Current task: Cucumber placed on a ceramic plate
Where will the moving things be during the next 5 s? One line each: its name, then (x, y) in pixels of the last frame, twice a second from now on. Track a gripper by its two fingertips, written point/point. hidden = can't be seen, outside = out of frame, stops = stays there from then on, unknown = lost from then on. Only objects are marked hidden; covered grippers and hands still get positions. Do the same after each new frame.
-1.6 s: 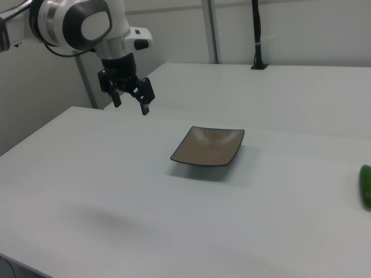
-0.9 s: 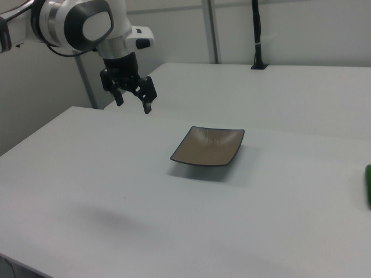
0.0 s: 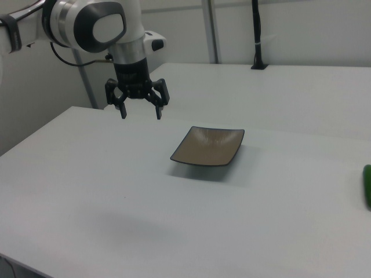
gripper: (159, 118)/(127, 117) (174, 122)/(141, 121) (224, 121)/(192, 121) (281, 124)/(249, 125) (333, 137)/(300, 137) (361, 158)/(329, 157) outside/(348, 176) outside/(362, 191) outside/(361, 192) outside outside

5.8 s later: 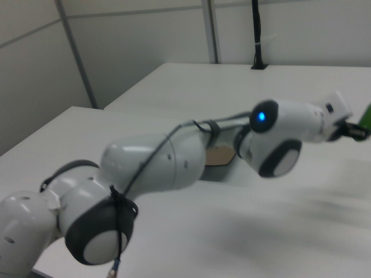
green cucumber: (368, 120) (306, 104) (247, 91) (221, 119) (210, 139) (208, 147) (207, 149) (205, 151) (206, 151) (208, 151) (209, 151)
gripper: (369, 132)/(355, 129) (305, 92)/(292, 91) (249, 94)/(237, 92) (216, 123)/(207, 118) (208, 142)/(200, 136) (206, 154)/(199, 147) (206, 156)/(198, 149) (209, 159)/(193, 144) (197, 142)/(179, 128) (155, 124)/(135, 112) (132, 123)/(111, 113)

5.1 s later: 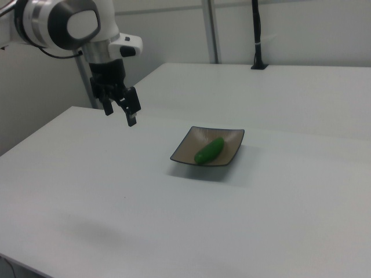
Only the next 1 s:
gripper: (132, 124)/(111, 114) (149, 120)/(124, 114) unknown

